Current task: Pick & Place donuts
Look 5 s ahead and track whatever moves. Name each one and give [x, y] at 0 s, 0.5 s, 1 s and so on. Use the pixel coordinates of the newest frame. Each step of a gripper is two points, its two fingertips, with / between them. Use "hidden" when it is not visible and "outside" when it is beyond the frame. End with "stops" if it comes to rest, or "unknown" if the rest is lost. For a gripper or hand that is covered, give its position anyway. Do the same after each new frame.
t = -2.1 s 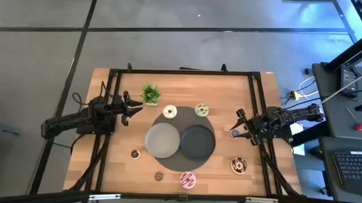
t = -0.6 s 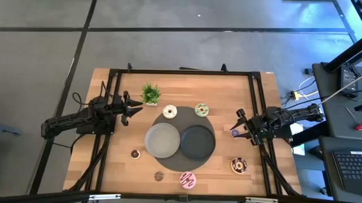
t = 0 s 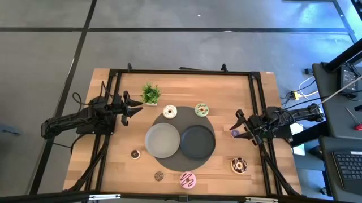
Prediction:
small purple donut: [235, 133] [235, 133] [235, 133] [235, 133] [235, 133] hidden hidden hidden [209, 136] [198, 139] [198, 138]
robot's right gripper: [234, 137]/[230, 130] [234, 137]/[229, 128] [231, 128]/[228, 118] [223, 121]/[224, 113] [231, 128]/[236, 122] [236, 134]/[240, 130] [236, 134]/[238, 132] [237, 133]/[237, 133] [210, 134]/[210, 134] [200, 137]/[200, 137] [199, 135]/[199, 134]

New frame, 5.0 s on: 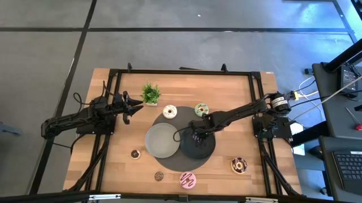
white sprinkled donut: [170, 112] [170, 112] [170, 112] [170, 112] [169, 112] [167, 112] [165, 115] [162, 130] [159, 134] stops
robot's left gripper: [143, 103]/[143, 106] [143, 102]/[143, 106] [153, 100]/[154, 104] [172, 106]/[172, 110] [171, 108]/[171, 112] [170, 109]/[170, 111] [169, 112]/[169, 112] [164, 131]/[164, 131] stops
robot's right gripper: [199, 135]/[199, 134] [200, 135]/[201, 132] [212, 131]/[213, 128] stops

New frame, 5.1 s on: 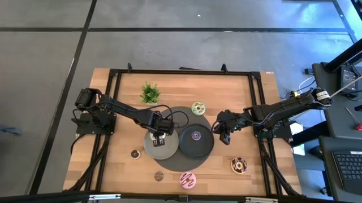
green striped donut: [198, 108] [198, 108] [198, 108] [198, 108] [198, 108] [197, 107] [196, 105] [192, 109] [180, 126] [173, 136] [172, 138]
robot's left gripper: [161, 131]/[161, 132] [167, 126]/[167, 129] [193, 110]/[193, 114] [198, 108]/[199, 113] [197, 110]/[198, 116] [197, 109]/[197, 113] [196, 109]/[196, 110] [195, 107]/[195, 107] [176, 129]/[176, 129] [172, 137]/[172, 137] [172, 142]/[172, 143]

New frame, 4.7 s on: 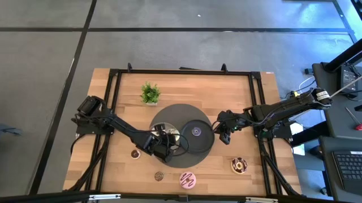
small chocolate donut: [135, 154] [135, 154] [135, 154] [135, 154] [135, 154] hidden hidden hidden hidden [171, 153] [178, 152]
robot's left gripper: [172, 140]/[172, 140] [171, 143]/[172, 144] [171, 141]/[172, 146] [174, 132]/[175, 137] [167, 149]/[167, 155] [140, 154]/[144, 159] [131, 150]/[136, 154] [132, 152]/[134, 154] [134, 154]/[134, 154] [157, 152]/[157, 152] [177, 149]/[177, 149]
robot's right gripper: [214, 132]/[215, 129] [214, 132]/[215, 129] [215, 132]/[215, 129] [210, 129]/[211, 125] [206, 133]/[206, 129] [201, 145]/[200, 140] [199, 146]/[198, 141] [199, 146]/[198, 142] [199, 146]/[198, 142] [197, 148]/[196, 144] [192, 153]/[190, 149]

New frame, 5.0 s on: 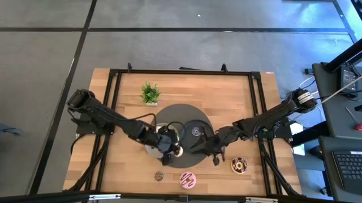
small chocolate donut: [178, 152] [176, 154] [176, 157] [176, 157] [177, 157] [180, 154] [194, 143] [202, 138] stops
robot's left gripper: [177, 149]/[177, 149] [176, 153]/[176, 153] [176, 153]/[176, 154] [177, 155]/[177, 155] [178, 155]/[178, 156] [175, 149]/[174, 153] [174, 145]/[174, 150] [173, 147]/[173, 152] [173, 148]/[173, 152] [176, 154]/[175, 160] [188, 171]/[186, 178]
robot's right gripper: [192, 153]/[190, 149] [182, 158]/[179, 154] [179, 157]/[177, 153] [179, 157]/[177, 154] [178, 155]/[178, 155] [181, 155]/[181, 155] [197, 143]/[197, 143] [204, 138]/[204, 138] [204, 140]/[204, 137] [202, 147]/[202, 142] [205, 153]/[204, 148]

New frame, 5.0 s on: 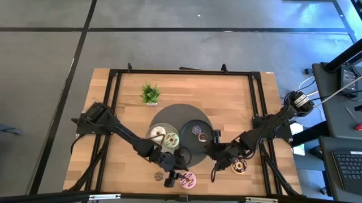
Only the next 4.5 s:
pink striped donut: [188, 180] [188, 180] [188, 179] [176, 167] [161, 152] [158, 148] stops
robot's left gripper: [188, 171]/[186, 178] [188, 172]/[186, 178] [187, 174]/[186, 176] [177, 161]/[176, 162] [159, 147]/[159, 147] [157, 145]/[157, 145] [155, 144]/[155, 146] [153, 145]/[155, 150] [168, 163]/[167, 170] [162, 175]/[161, 182]

